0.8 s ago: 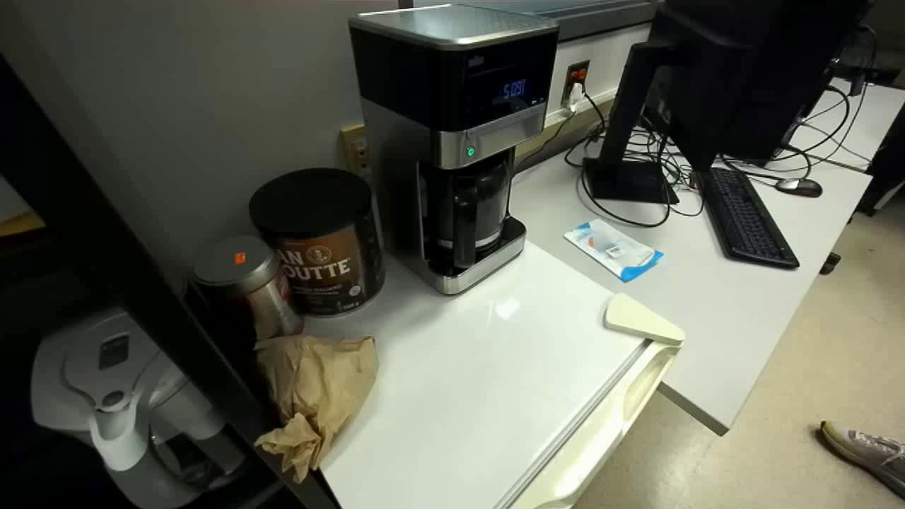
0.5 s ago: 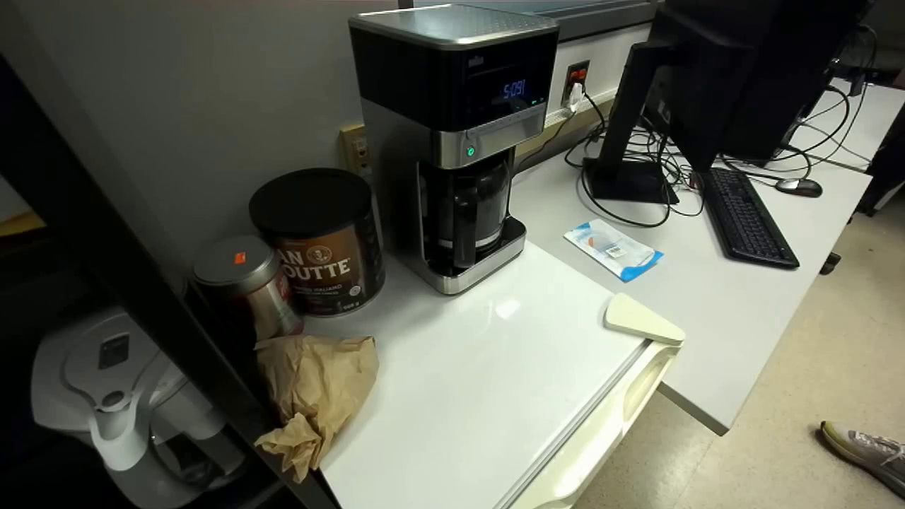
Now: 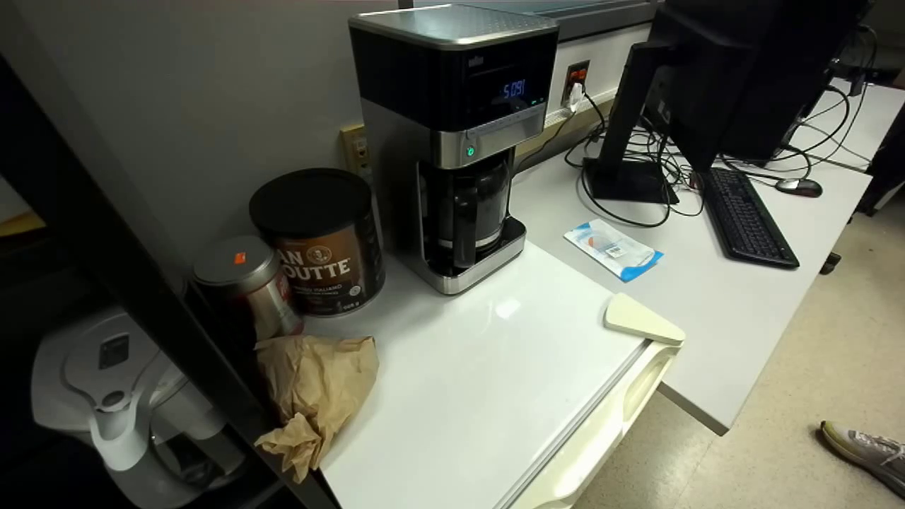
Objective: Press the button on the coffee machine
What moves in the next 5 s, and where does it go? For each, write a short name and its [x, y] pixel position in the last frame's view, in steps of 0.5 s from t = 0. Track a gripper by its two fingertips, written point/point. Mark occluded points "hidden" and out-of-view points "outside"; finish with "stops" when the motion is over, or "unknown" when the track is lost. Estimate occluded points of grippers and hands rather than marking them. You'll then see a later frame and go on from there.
gripper: outside outside outside outside [789, 75]/[790, 78] [713, 88]/[713, 91] [649, 103]/[650, 106] [605, 109]/[605, 111] [575, 109]/[575, 110] [552, 110]/[553, 112] [539, 107]/[539, 109]

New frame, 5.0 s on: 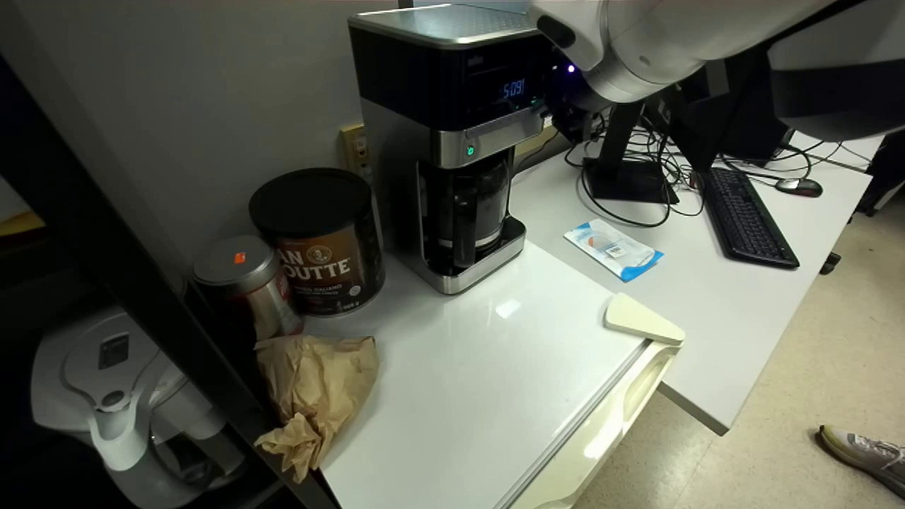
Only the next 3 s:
gripper: [539, 107]/[539, 109] [538, 107]/[539, 109] [537, 111]/[537, 113] [536, 125]/[537, 127] [557, 126]/[557, 127] [585, 134]/[586, 135] [623, 144]/[624, 145]

